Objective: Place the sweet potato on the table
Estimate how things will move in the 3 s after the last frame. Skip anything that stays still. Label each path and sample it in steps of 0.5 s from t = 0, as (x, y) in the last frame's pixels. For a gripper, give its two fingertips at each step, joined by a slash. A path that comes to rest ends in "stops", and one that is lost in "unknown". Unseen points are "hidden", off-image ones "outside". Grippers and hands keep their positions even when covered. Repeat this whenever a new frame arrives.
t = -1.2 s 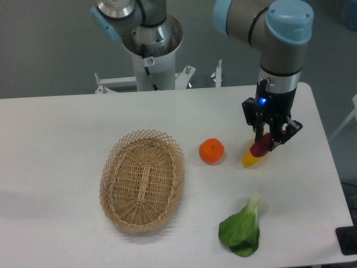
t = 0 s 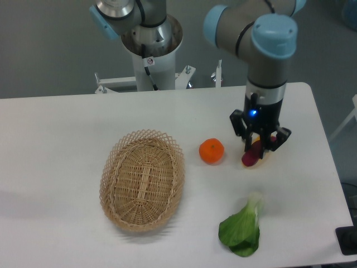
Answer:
purple sweet potato: (257, 151) (235, 176) (218, 197) (208, 203) (210, 206) stops
gripper: (262, 154)/(248, 148) (242, 180)/(229, 175) (225, 200)/(213, 196) (214, 206)/(202, 201) (225, 211)/(197, 200) (239, 208)/(206, 199) (268, 173)/(232, 164)

